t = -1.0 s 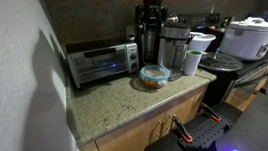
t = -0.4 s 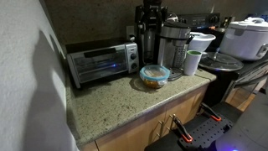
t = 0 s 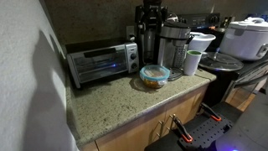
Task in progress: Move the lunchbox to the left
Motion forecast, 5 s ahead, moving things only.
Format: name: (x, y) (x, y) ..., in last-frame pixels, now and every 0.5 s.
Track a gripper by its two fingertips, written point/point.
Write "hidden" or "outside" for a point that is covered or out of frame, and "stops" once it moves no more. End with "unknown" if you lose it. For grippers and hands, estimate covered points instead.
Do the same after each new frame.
round glass lunchbox with blue lid: (155, 76) (155, 76) (155, 76) (155, 76) (155, 76) (155, 76) (155, 77) (158, 77) (157, 78) (146, 79) (138, 83)
gripper: (158, 32)/(143, 34) (153, 41)/(138, 45) (150, 59)/(138, 66) (150, 69)/(139, 78) (151, 70)/(142, 81) (156, 73)/(146, 84) (156, 76)/(150, 84) (153, 78)/(151, 81) (150, 78)/(148, 81) (139, 79)/(137, 82) (128, 84)/(126, 86)

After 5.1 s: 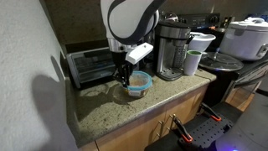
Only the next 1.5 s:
gripper: (127, 85)/(125, 87) (122, 87)/(120, 89) (122, 83)/(117, 86) (135, 65)/(123, 71)

